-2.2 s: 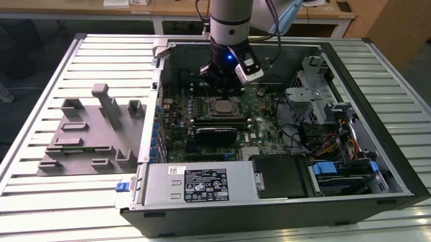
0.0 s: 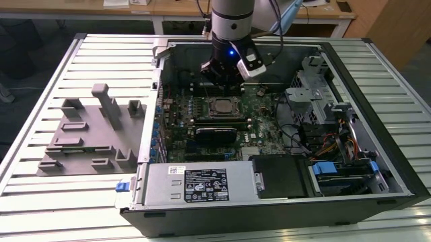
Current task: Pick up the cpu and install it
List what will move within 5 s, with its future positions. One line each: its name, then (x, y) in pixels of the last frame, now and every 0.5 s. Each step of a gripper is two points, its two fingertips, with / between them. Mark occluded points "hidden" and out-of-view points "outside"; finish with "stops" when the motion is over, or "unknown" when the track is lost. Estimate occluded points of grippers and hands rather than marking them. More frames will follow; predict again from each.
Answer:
thin metal CPU socket lever: (220, 91) (218, 91) (217, 90) (215, 89) (212, 88) (210, 88) (207, 88) stops
gripper: (227, 94)/(226, 94) (225, 94)/(224, 94) (222, 94)/(222, 94) (219, 94)/(219, 94) (215, 94)/(215, 94) (212, 94)/(211, 94) (208, 95)/(208, 95) (204, 95)/(204, 95) (201, 94)/(201, 94) (199, 92)/(199, 92) (198, 89)/(197, 89)

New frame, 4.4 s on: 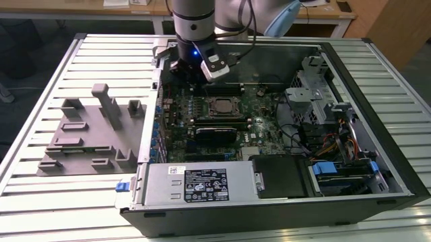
thin metal CPU socket lever: (205, 89) (205, 89) (205, 89) (205, 89) (205, 89) (205, 89) (206, 88) (207, 88) (207, 88) (214, 90) (220, 92)
gripper: (200, 92)/(199, 92) (198, 90)/(198, 90) (197, 87)/(196, 87) (197, 84)/(196, 84) (197, 82)/(196, 82) (197, 82)/(196, 82) (198, 82)/(198, 82) (201, 82)/(201, 82) (205, 82)/(205, 82) (210, 82)/(210, 82) (215, 82)/(214, 82)

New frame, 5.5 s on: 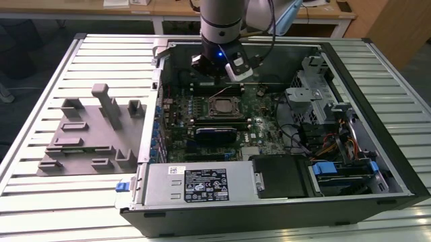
gripper: (218, 82)/(217, 82) (218, 82)/(218, 82) (219, 83)/(218, 83) (219, 84)/(219, 84) (221, 85)/(220, 85) (222, 86)/(222, 86) (223, 88)/(223, 88) (224, 89)/(224, 89) stops

